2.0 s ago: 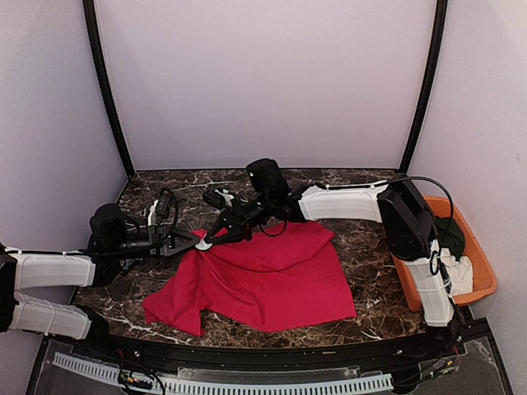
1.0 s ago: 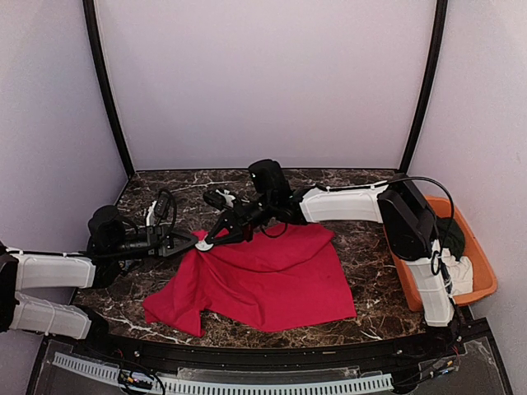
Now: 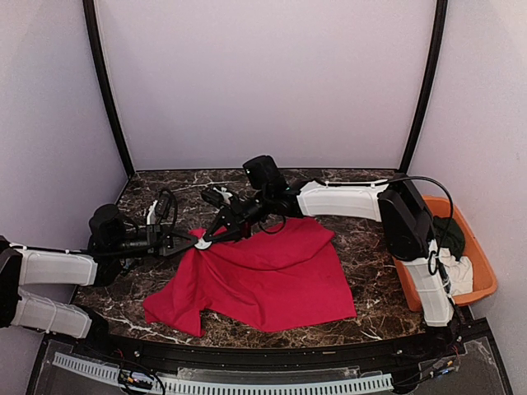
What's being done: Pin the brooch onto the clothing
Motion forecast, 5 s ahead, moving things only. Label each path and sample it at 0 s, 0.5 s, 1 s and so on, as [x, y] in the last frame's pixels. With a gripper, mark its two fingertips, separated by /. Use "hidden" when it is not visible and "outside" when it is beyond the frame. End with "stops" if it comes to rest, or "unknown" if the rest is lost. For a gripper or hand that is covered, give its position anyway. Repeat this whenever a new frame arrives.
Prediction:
robot's left gripper: [198, 240]/[197, 240] [195, 240]/[195, 240] [193, 248]/[193, 248] [193, 248]/[193, 248] [192, 248]/[193, 248] [192, 248]/[193, 248] [192, 247]/[193, 247] [193, 245]/[194, 245] [194, 245]/[194, 244] [193, 245]/[195, 243] [178, 245]/[190, 242]
robot's right gripper: [205, 241]/[205, 242] [199, 234]/[204, 239] [198, 244]/[206, 249] [196, 247]/[204, 251] [195, 249]/[202, 252] [198, 251]/[201, 253] [198, 250]/[202, 252] [193, 247]/[201, 251] [212, 247]/[221, 251] [237, 257]/[247, 247] [270, 267]/[277, 257]

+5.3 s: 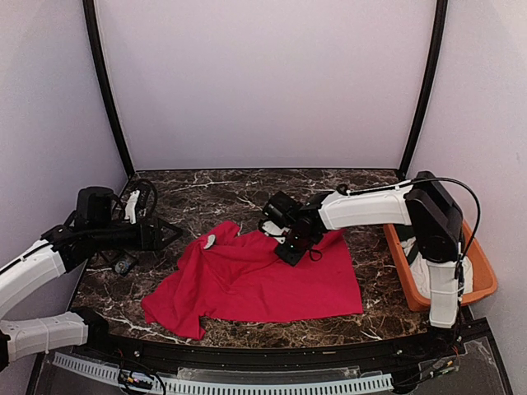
red shirt: [258, 281] [262, 276] [265, 272] stops
round white brooch: [208, 241] [221, 247] [234, 253] stops
robot's left gripper: [161, 233]/[181, 231] [139, 238]/[167, 241] [120, 256]/[151, 256] [109, 264]/[140, 259] [111, 268]/[139, 261] [117, 268]/[140, 261] [122, 266]/[137, 261] [125, 265]/[134, 262] [117, 262]/[135, 255] [118, 258]/[138, 252] [120, 257]/[139, 252]
robot's right gripper: [288, 255]/[291, 251] [308, 243]/[316, 234] [297, 211]/[319, 195] [291, 225]/[312, 211] [290, 221]/[310, 208] [289, 221]/[309, 208] [289, 222]/[309, 208] [289, 223]/[308, 210] [286, 224]/[305, 210] stops

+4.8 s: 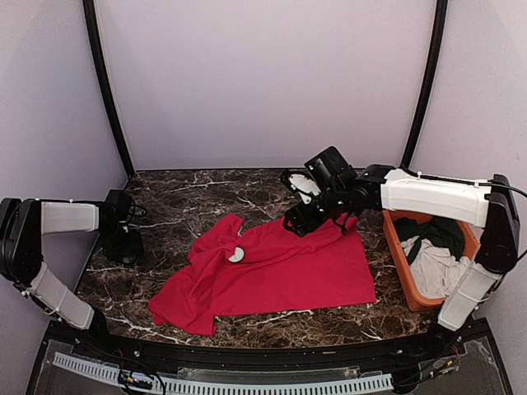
round white brooch: [128, 258] [128, 258] [128, 258] [137, 234] [193, 202] [236, 214] [253, 223] [260, 231] [267, 239] [268, 243] [267, 247]
robot's left gripper: [120, 256]/[139, 251] [122, 257]/[139, 252] [126, 255]/[138, 252] [129, 239]/[141, 235] [193, 200]/[199, 196] [246, 212]/[244, 209] [269, 232]/[264, 224] [275, 240]/[270, 231] [276, 241]/[271, 232] [276, 244]/[271, 235] [275, 247]/[270, 238]
robot's right gripper: [285, 226]/[304, 212] [285, 226]/[304, 212] [285, 227]/[304, 213] [284, 222]/[305, 206] [296, 215]/[310, 188] [308, 242]/[312, 198] [288, 250]/[285, 208] [279, 247]/[273, 218] [278, 249]/[272, 231] [274, 247]/[270, 238] [274, 247]/[274, 247]

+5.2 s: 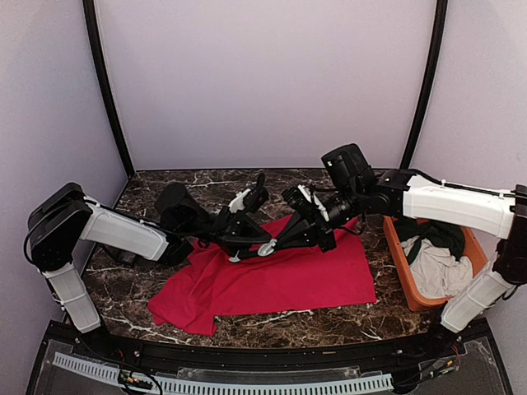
round white brooch: [267, 249] [266, 239] [275, 209] [266, 209] [261, 215] [261, 218] [261, 225] [252, 241] [250, 249] stops
robot's left gripper: [275, 248]/[269, 238] [239, 209]/[225, 206] [239, 222]/[237, 232] [254, 216]/[250, 224] [259, 217]/[255, 222] [258, 219]/[258, 220] [259, 227]/[259, 228] [249, 242]/[249, 243] [246, 252]/[246, 252] stops
robot's right gripper: [274, 248]/[274, 247] [274, 241]/[274, 241] [281, 213]/[281, 213] [271, 216]/[271, 216] [266, 222]/[266, 222] [265, 222]/[265, 222] [265, 233]/[269, 220] [262, 234]/[264, 221] [257, 246]/[258, 237] [250, 255]/[250, 250] [249, 252]/[249, 248]

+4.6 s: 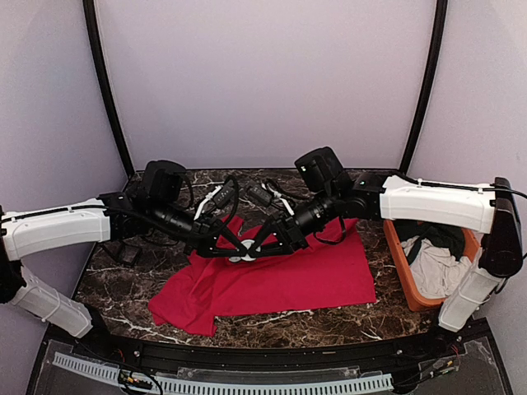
round white brooch: [249, 250] [249, 250] [249, 250] [251, 246] [258, 235] [263, 223] [260, 224] [259, 228] [256, 233] [245, 251] [240, 261]
robot's left gripper: [246, 252]/[246, 252] [245, 251]/[245, 252] [245, 251]/[245, 252] [246, 248]/[243, 256] [236, 229]/[236, 243] [253, 232]/[253, 238] [254, 229]/[252, 234] [253, 232]/[253, 232] [247, 237]/[247, 238] [234, 254]/[233, 255] [232, 262]/[232, 262]
robot's right gripper: [250, 255]/[249, 250] [249, 251]/[249, 248] [250, 244]/[249, 241] [249, 242]/[249, 242] [269, 223]/[269, 223] [268, 219]/[268, 219] [266, 221]/[266, 221] [264, 223]/[264, 223] [267, 235]/[270, 224] [259, 259]/[259, 251] [252, 263]/[252, 260]

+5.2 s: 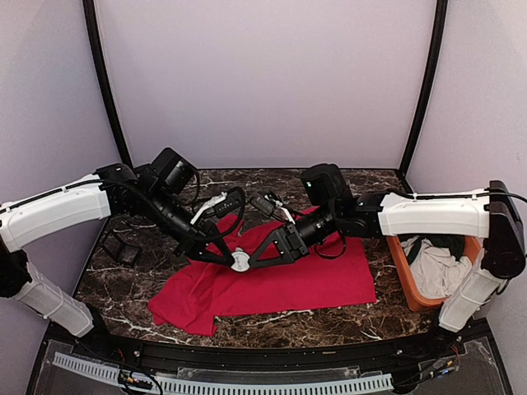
round white brooch: [240, 262] [240, 263] [240, 263] [240, 263] [243, 263] [259, 249] [268, 240] [273, 232] [274, 230] [271, 238] [265, 252]
robot's left gripper: [233, 262]/[233, 263] [234, 264]/[234, 265] [234, 265]/[234, 265] [234, 265]/[234, 265] [234, 265]/[234, 267] [222, 235]/[222, 253] [253, 235]/[253, 244] [267, 235]/[265, 238] [267, 231]/[266, 231] [264, 236]/[264, 236] [257, 251]/[257, 251]
robot's right gripper: [250, 264]/[251, 262] [243, 268]/[244, 267] [243, 269]/[243, 268] [244, 266]/[245, 265] [245, 264]/[245, 264] [256, 256]/[257, 256] [281, 240]/[281, 240] [278, 230]/[278, 230] [276, 233]/[276, 233] [275, 239]/[276, 237] [260, 244]/[262, 239]

